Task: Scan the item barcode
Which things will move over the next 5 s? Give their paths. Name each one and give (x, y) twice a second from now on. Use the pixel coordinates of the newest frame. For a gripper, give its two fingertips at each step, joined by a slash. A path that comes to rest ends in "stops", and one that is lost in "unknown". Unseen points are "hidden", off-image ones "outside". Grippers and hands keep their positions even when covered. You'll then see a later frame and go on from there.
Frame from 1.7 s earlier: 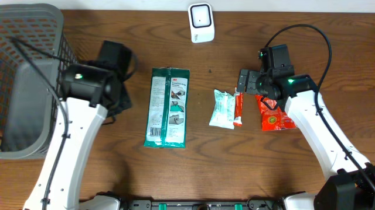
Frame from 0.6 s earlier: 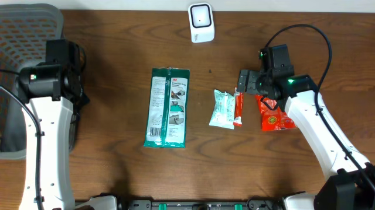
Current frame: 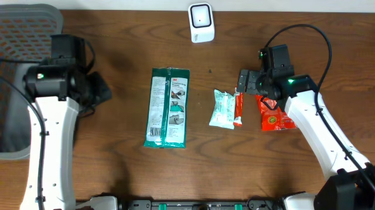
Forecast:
robot's left gripper: (87, 102)/(103, 94) (105, 99)/(128, 91) (108, 103)/(133, 92) (141, 100)/(154, 97) (139, 100)/(165, 97) (140, 98)/(166, 94) (140, 91)/(170, 87) (176, 84)/(189, 84) (202, 101)/(212, 103) (204, 105)/(214, 107) (209, 106)/(219, 108)
robot's right gripper: (241, 80)/(269, 85) (241, 80)/(269, 85) (241, 80)/(269, 85) (241, 80)/(269, 85) (239, 78)/(267, 83) (230, 98)/(238, 98) (223, 104)/(230, 105) (226, 106)/(234, 107) (225, 109)/(234, 111) (228, 108)/(236, 109) (227, 112)/(235, 113)

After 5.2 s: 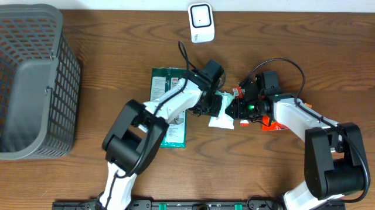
pale mint wipes packet: (223, 110) (222, 110) (222, 109) (221, 109) (221, 106) (223, 98) (217, 74) (204, 42) hidden hidden hidden
robot's left gripper: (207, 110)/(218, 112) (208, 111)/(218, 113) (207, 111)/(217, 113) (205, 111)/(215, 113) (194, 92)/(207, 94) (155, 71)/(171, 70) (107, 68)/(132, 62) (104, 70)/(133, 63) stops
robot's right gripper: (226, 112)/(235, 113) (225, 112)/(234, 113) (222, 111)/(228, 112) (222, 111)/(225, 111) (222, 110)/(222, 110) (228, 103)/(228, 102) (225, 70)/(226, 69) (218, 58)/(219, 57) (205, 14)/(206, 13) outside (197, 7)/(197, 7)

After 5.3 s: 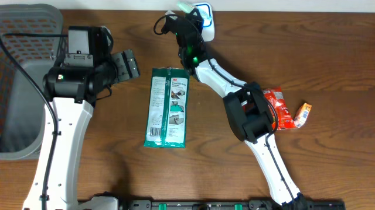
pale mint wipes packet: (192, 10) (224, 16) (265, 25) (320, 66) (334, 94) stops
thin red stick sachet: hidden hidden (240, 106) (240, 106) (240, 106) (240, 106) (240, 106) (240, 106) (240, 106) (237, 107) (231, 109)
robot's right gripper: (197, 12)/(197, 12) (201, 12)/(202, 11) (274, 16)/(275, 16) (337, 73)/(338, 73) (328, 93)/(344, 95) (320, 73)/(338, 78) (273, 74)/(283, 78) (245, 90)/(248, 90) (242, 110)/(242, 110) (240, 107)/(240, 107) (241, 103)/(241, 103)

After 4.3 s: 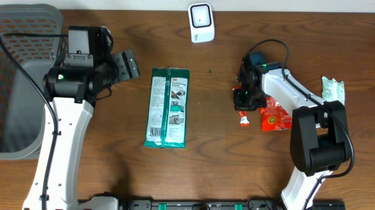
thin red stick sachet: (240, 106) (233, 108) (227, 110) (223, 110) (222, 110) (222, 111) (222, 111) (222, 111) (222, 111) (221, 111) (227, 109)
robot's right gripper: (240, 109)/(240, 109) (242, 99)/(242, 99) (232, 104)/(232, 104) (220, 107)/(225, 106) (228, 115)/(235, 115) (227, 120)/(229, 120) (225, 121)/(232, 121) (225, 121)/(232, 121) (225, 122)/(232, 121) (223, 124)/(225, 123) (230, 119)/(230, 119)

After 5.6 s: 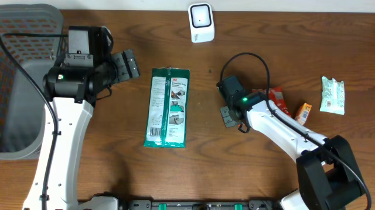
robot's right gripper: (236, 115)/(236, 115) (240, 113)/(247, 113) (237, 117)/(242, 117) (233, 118)/(241, 117) (233, 120)/(243, 119) (234, 121)/(242, 120) (235, 120)/(243, 119) (236, 117)/(243, 117) (236, 116)/(242, 116) (238, 117)/(243, 117) (237, 118)/(239, 118)

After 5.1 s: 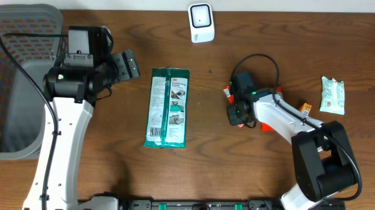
thin red stick sachet: (234, 107) (239, 97) (244, 111) (246, 117) (245, 117) (244, 117) (243, 103) (241, 100) (235, 110) (220, 122) (213, 124)
robot's right gripper: (238, 118)/(238, 118) (244, 110)/(244, 110) (244, 97)/(244, 97) (244, 109)/(257, 108) (240, 125)/(252, 123) (247, 128)/(247, 128) (242, 108)/(242, 108) (247, 110)/(247, 110) (238, 129)/(238, 129) (220, 142)/(220, 142) (221, 135)/(221, 135)

